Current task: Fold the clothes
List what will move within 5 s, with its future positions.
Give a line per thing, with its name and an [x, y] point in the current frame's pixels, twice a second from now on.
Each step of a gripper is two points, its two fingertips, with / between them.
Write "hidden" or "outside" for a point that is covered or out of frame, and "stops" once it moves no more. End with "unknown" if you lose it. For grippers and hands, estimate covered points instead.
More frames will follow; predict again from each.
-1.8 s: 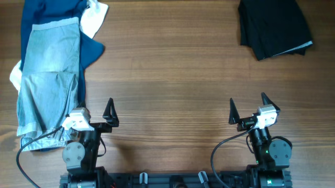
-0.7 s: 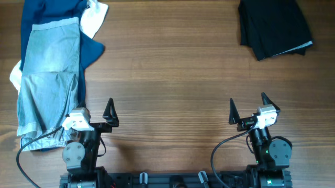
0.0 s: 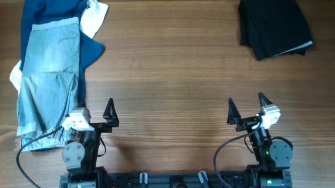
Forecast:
light blue denim shorts: [49, 85] [49, 85] [49, 85] [49, 85] [49, 85] [50, 85] [86, 70] [122, 55] [159, 40] [156, 43] [153, 46]
robot's left gripper: [85, 101]/[110, 100] [83, 98]/[110, 97] [78, 85]/[105, 78] [65, 87]/[89, 78] [70, 88]/[73, 87] [66, 96]/[79, 91] [71, 96]/[71, 96] [86, 34]/[87, 34] [150, 24]/[150, 24] [113, 48]/[140, 42] [142, 55]/[159, 53]
robot's right gripper: [231, 99]/[258, 93] [222, 96]/[248, 81] [196, 71]/[218, 55] [179, 70]/[195, 60] [180, 69]/[193, 61] [180, 69]/[193, 61] [180, 68]/[194, 61] [181, 67]/[193, 60] [198, 62]/[212, 56] [192, 65]/[207, 59] [189, 64]/[204, 58]

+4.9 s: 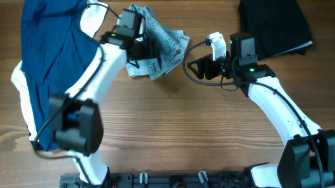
light blue denim shorts: [154, 45] [147, 51] [141, 58] [134, 66] [127, 73] [141, 77] [157, 79] [158, 79] [158, 75] [159, 68] [160, 62]
robot's left gripper: [136, 53]/[155, 50] [133, 59]/[133, 59] [92, 47]/[92, 47] [90, 63]/[90, 63] [88, 68]/[88, 68] [88, 68]/[88, 68] [103, 81]/[105, 81] [119, 124]/[126, 121] [119, 125]/[127, 118] [119, 116]/[119, 116] [95, 50]/[95, 50]
robot's right gripper: [189, 64]/[204, 58] [191, 61]/[206, 55] [183, 65]/[197, 56] [169, 82]/[181, 74] [157, 90]/[166, 82] [179, 62]/[180, 61] [207, 53]/[207, 53] [206, 53]/[207, 52] [206, 53]/[207, 52] [206, 52]/[207, 52] [220, 43]/[221, 42]

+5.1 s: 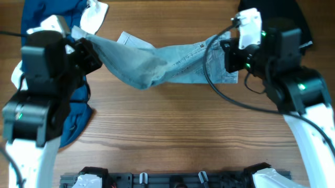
light blue denim shorts: [160, 61] [165, 65] [170, 70] [175, 65] [180, 58] [183, 53] [181, 54] [172, 57] [166, 58] stops
robot's left gripper: [89, 46]/[90, 46] [57, 63]/[57, 63] [78, 39]/[78, 39] [110, 12]/[110, 12] [102, 17]/[125, 8] [122, 77]/[143, 78] [145, 85]/[162, 94] [128, 86]/[128, 86] [109, 84]/[126, 79] [103, 82]/[113, 75] [109, 93]/[113, 83]
robot's right gripper: [224, 42]/[225, 42] [250, 64]/[251, 63] [207, 34]/[208, 33] [208, 14]/[209, 14] [208, 11]/[231, 14] [204, 20]/[228, 22] [204, 22]/[228, 23] [204, 23]/[227, 24] [214, 54]/[236, 57] [213, 53]/[237, 56] [213, 51]/[237, 54]

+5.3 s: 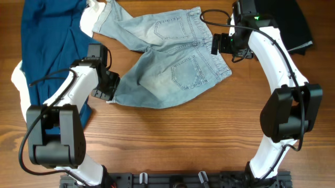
light blue denim shorts: [166, 58] [166, 59] [164, 59] [163, 58] [163, 58] [163, 58] [165, 60] [170, 71] [173, 77] [171, 88] [171, 88]
robot's left gripper: [111, 96]/[115, 86] [116, 91]/[116, 91] [105, 61]/[105, 61] [95, 85]/[109, 66] [97, 110]/[114, 94] [103, 105]/[115, 93] [110, 94]/[110, 94] [106, 120]/[106, 120] [100, 128]/[107, 121] [101, 74]/[123, 62] [120, 40]/[136, 38]
robot's right gripper: [213, 51]/[237, 54] [213, 50]/[237, 53] [213, 50]/[237, 53] [214, 50]/[236, 52] [209, 71]/[230, 77] [210, 70]/[230, 81] [219, 77]/[221, 78] [234, 90]/[234, 90] [229, 90]/[248, 99] [214, 76]/[240, 81] [211, 66]/[237, 71]

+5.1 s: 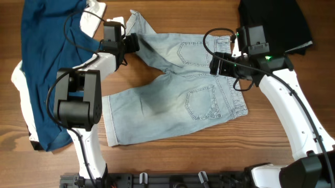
light blue denim shorts: [171, 88] [171, 88] [169, 88] [167, 89] [165, 89] [165, 89] [165, 89] [165, 88] [164, 87] [164, 87] [173, 81]
robot's left gripper: [121, 39]/[136, 38] [121, 49]/[124, 48] [114, 81]/[114, 81] [96, 80]/[109, 74] [105, 125]/[124, 105] [122, 162]/[128, 143] [116, 157]/[118, 140] [117, 136]/[117, 136] [114, 130]/[114, 130] [114, 130]/[114, 130] [111, 120]/[111, 119]
robot's right gripper: [211, 65]/[237, 69] [211, 64]/[237, 68] [211, 62]/[236, 66] [215, 68]/[241, 72] [228, 94]/[251, 111] [227, 96]/[247, 114] [225, 93]/[245, 110] [226, 95]/[243, 109] [222, 106]/[238, 117] [224, 112]/[224, 112] [236, 112]/[237, 112]

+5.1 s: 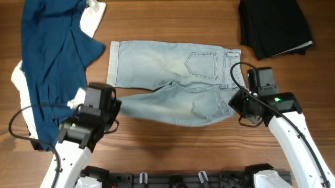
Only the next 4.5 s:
light blue denim shorts: [175, 80] [175, 71] [175, 62] [175, 58] [175, 58] [175, 58] [175, 59] [174, 61] stops
robot's left gripper: [113, 104]/[113, 104] [113, 57]/[113, 57] [104, 48]/[117, 29] [108, 55]/[129, 43] [98, 56]/[120, 49] [107, 68]/[127, 64] [116, 66]/[118, 66] [115, 72]/[115, 71] stops
robot's right gripper: [235, 104]/[235, 104] [233, 66]/[234, 67] [221, 31]/[237, 45] [218, 46]/[240, 53] [205, 52]/[227, 52] [192, 62]/[214, 60] [193, 54]/[216, 51] [225, 52]/[247, 57] [228, 60]/[245, 68] [231, 63]/[232, 64]

